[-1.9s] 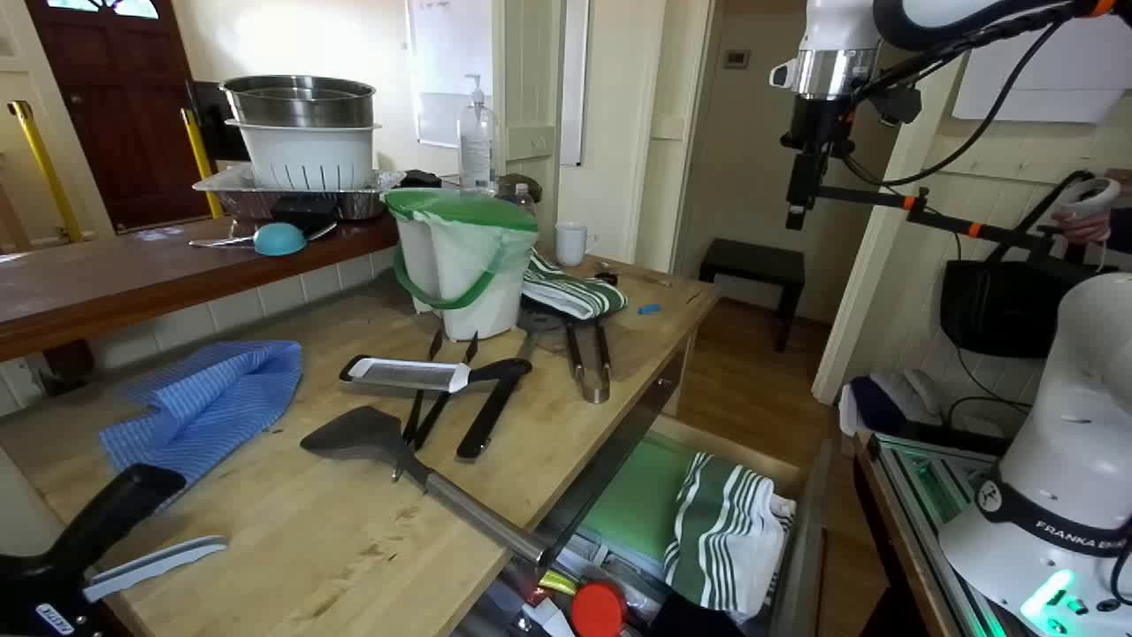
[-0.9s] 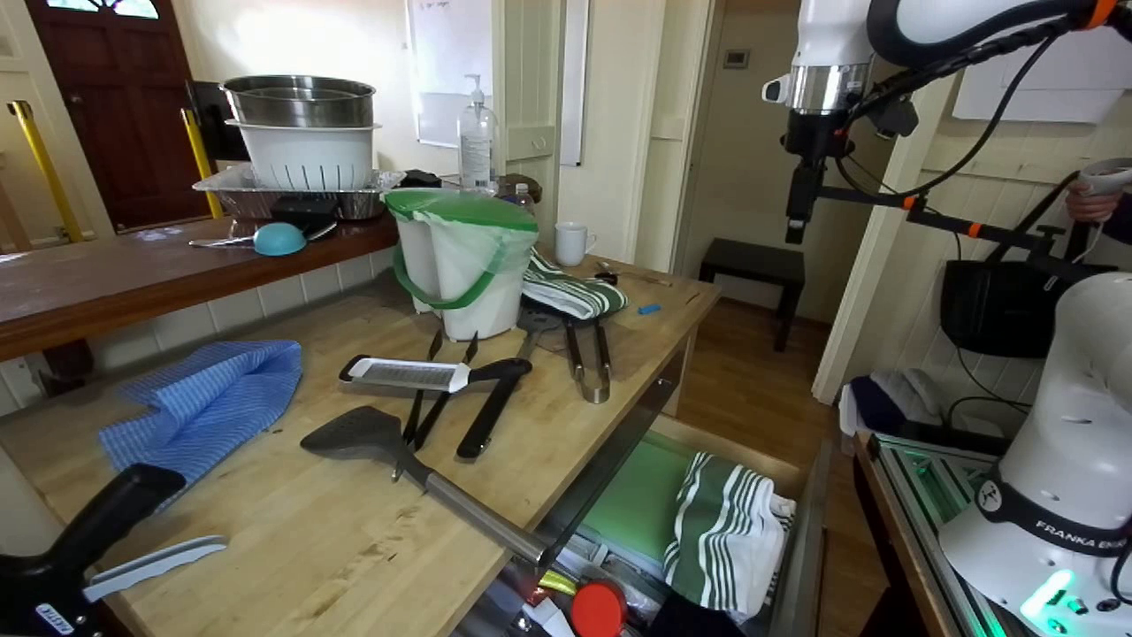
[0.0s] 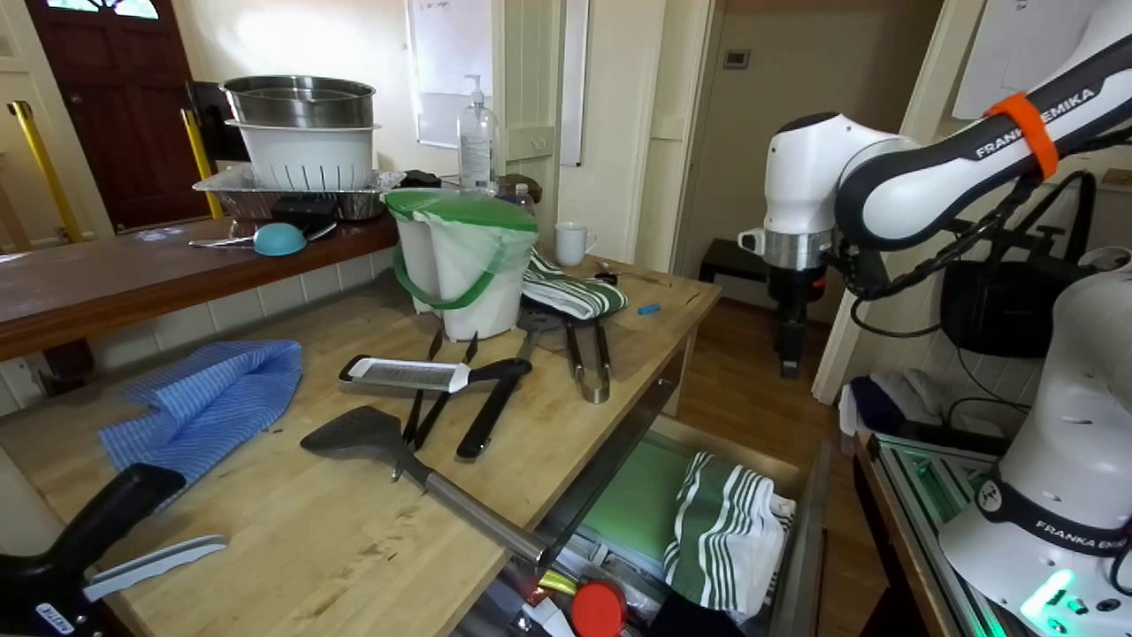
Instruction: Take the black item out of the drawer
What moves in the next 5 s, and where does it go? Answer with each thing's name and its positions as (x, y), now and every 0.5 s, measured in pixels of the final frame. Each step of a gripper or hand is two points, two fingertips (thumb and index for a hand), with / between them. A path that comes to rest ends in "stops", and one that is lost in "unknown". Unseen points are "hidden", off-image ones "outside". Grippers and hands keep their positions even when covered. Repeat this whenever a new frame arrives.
gripper: (791, 343)/(789, 374) (783, 368)/(778, 401) (780, 380)/(774, 412) (751, 428)/(744, 457) (745, 457)/(749, 488) (746, 463)/(739, 490) (763, 455)/(744, 474) (757, 467)/(736, 486) (762, 472)/(738, 489) (737, 492)/(726, 501) (735, 501)/(733, 504)

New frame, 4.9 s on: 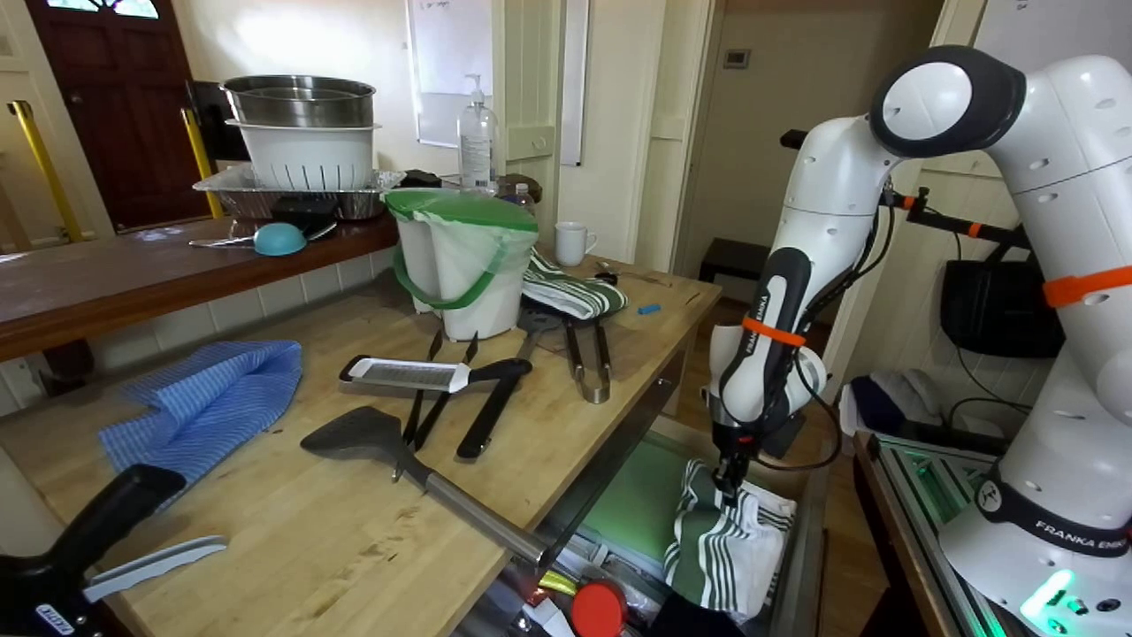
green and white striped towel: (725, 536) (725, 532) (722, 527) (720, 514) (720, 518) (720, 522) (720, 524) (720, 525) (720, 527) (724, 529) (731, 533)
gripper: (733, 501)/(731, 503) (743, 493)/(743, 496) (746, 471)/(747, 474) (740, 445)/(740, 448) (734, 433)/(739, 452) (729, 435)/(737, 468) (744, 449)/(749, 481) (732, 457)/(734, 491) (730, 496)/(732, 533) (736, 509)/(735, 546) (749, 528)/(749, 567)

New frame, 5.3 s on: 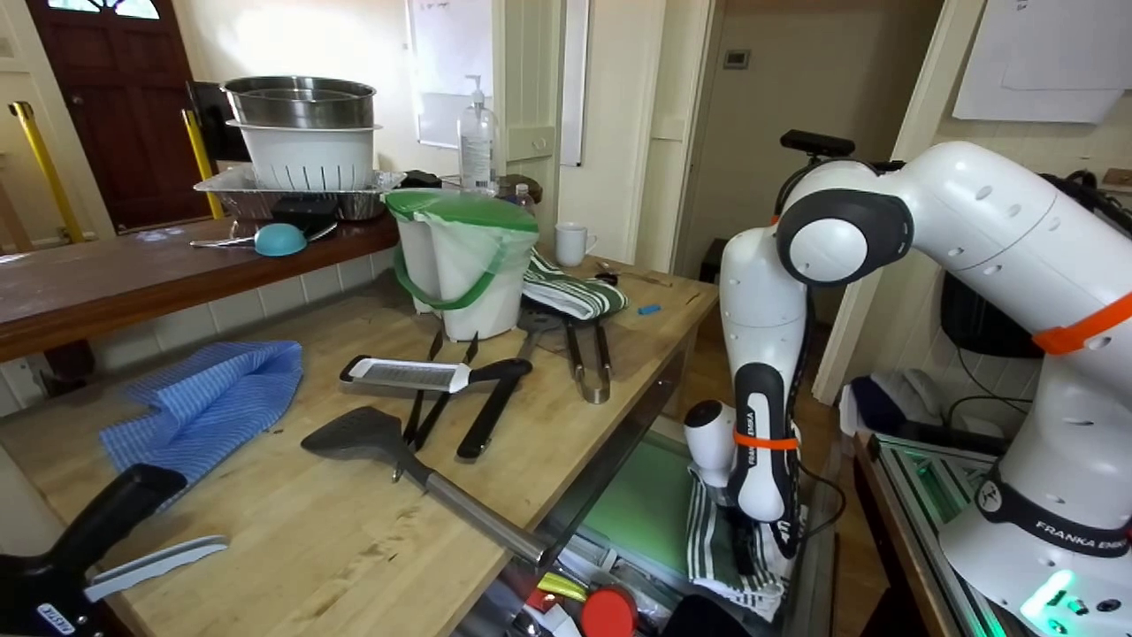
gripper: (754, 529)/(755, 568) (772, 528)/(785, 566) (777, 519)/(801, 553) (757, 516)/(779, 551) (779, 513)/(805, 550) (773, 478)/(797, 517) (766, 437)/(789, 475) (781, 437)/(812, 470) (780, 439)/(812, 471) (751, 466)/(789, 499) (754, 521)/(802, 558)

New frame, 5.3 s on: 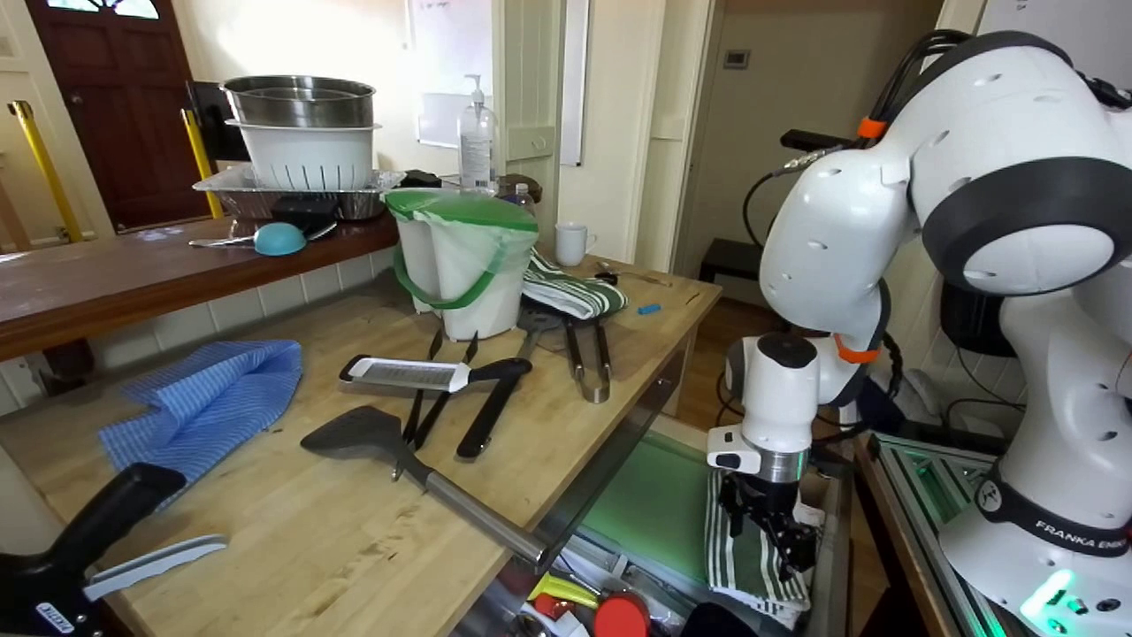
gripper: (738, 538)/(785, 578) (727, 540)/(773, 580) (706, 561)/(752, 604) (700, 609)/outside (682, 620)/outside (672, 630)/outside outside outside (695, 635)/outside (702, 627)/outside outside

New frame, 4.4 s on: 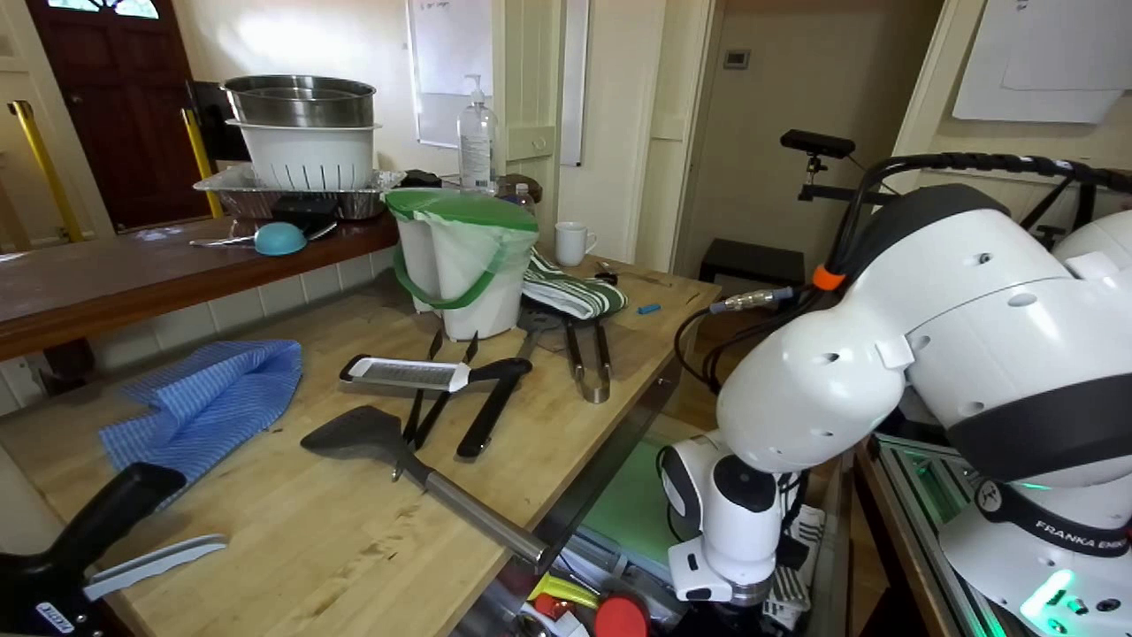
black oven mitt: (715, 635) hidden hidden hidden hidden hidden hidden (691, 614) (673, 587) (701, 576) (689, 528)
gripper: (706, 624)/outside outside outside outside outside outside outside (678, 616)/(696, 631) (664, 580)/(685, 594) (721, 594)/(743, 605) (699, 518)/(718, 532)

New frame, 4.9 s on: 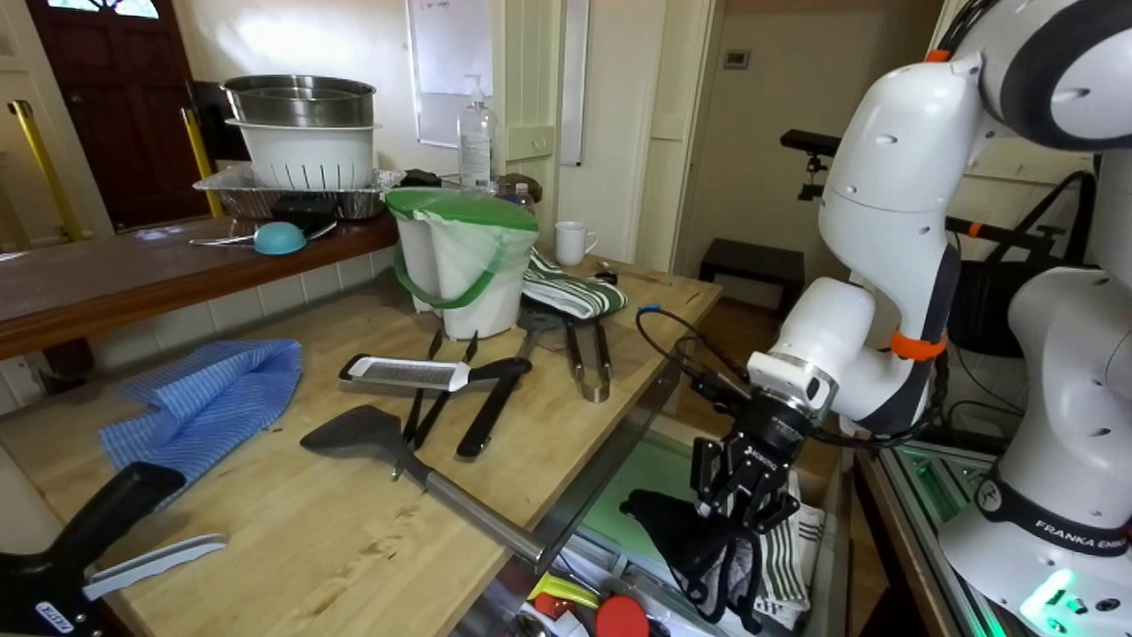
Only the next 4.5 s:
black oven mitt: (695, 550) (671, 468) (647, 385) (627, 311) (620, 275) (613, 239) (606, 230) (595, 292) stops
human hand: outside outside outside (1093, 111)/(1060, 119) (1101, 129)/(1071, 140) (1110, 146)/(1082, 161) (1095, 161)/(1068, 177) (1021, 166)/(994, 177) (1043, 134)/(1015, 144) (1084, 101)/(1054, 108)
gripper: (700, 542)/(720, 555) (690, 449)/(707, 467) (676, 435)/(692, 454) (626, 254)/(637, 276) (600, 133)/(603, 151) (616, 158)/(615, 172) (608, 203)/(608, 216) (591, 276)/(588, 286) (584, 252)/(569, 264) (657, 136)/(627, 145)

